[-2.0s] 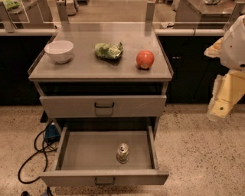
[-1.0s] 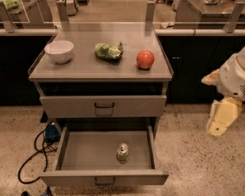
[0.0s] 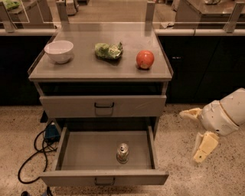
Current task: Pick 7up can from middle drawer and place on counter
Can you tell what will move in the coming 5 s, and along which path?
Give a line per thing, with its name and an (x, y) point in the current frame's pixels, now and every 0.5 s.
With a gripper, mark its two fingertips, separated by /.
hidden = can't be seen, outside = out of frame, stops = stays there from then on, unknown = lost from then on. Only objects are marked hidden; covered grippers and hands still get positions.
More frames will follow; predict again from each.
robot gripper: (196, 162)/(180, 114) (189, 161)/(175, 114) (168, 157)/(157, 113) (141, 149)/(141, 109) (128, 147)/(134, 109) (124, 148)/(132, 111) (128, 155)/(134, 126) (129, 163)/(133, 138) (128, 167)/(133, 142) (124, 171)/(134, 146) (118, 178)/(134, 153)

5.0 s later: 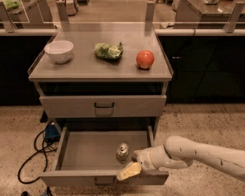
silver 7up can: (122, 153) (122, 153) (122, 153) (122, 153) (122, 153) (124, 152) (126, 152) (123, 146) (123, 147) stops
robot gripper: (118, 178)/(134, 153) (117, 178)/(134, 153) (110, 180)/(130, 155) (103, 182)/(127, 157) (100, 179)/(126, 156) (89, 169)/(118, 149) (87, 163)/(117, 145) (87, 161)/(116, 143) (86, 154)/(115, 136) (86, 150)/(114, 133) (88, 147)/(116, 133)

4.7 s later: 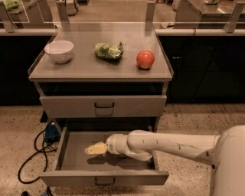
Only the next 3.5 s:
robot gripper: (86, 151)/(114, 135) (90, 145)/(118, 132) (90, 143)/(119, 130) (88, 143)/(120, 129) (86, 142)/(121, 128) (81, 144)/(117, 127) (91, 142)/(127, 129) (103, 139)/(139, 132)

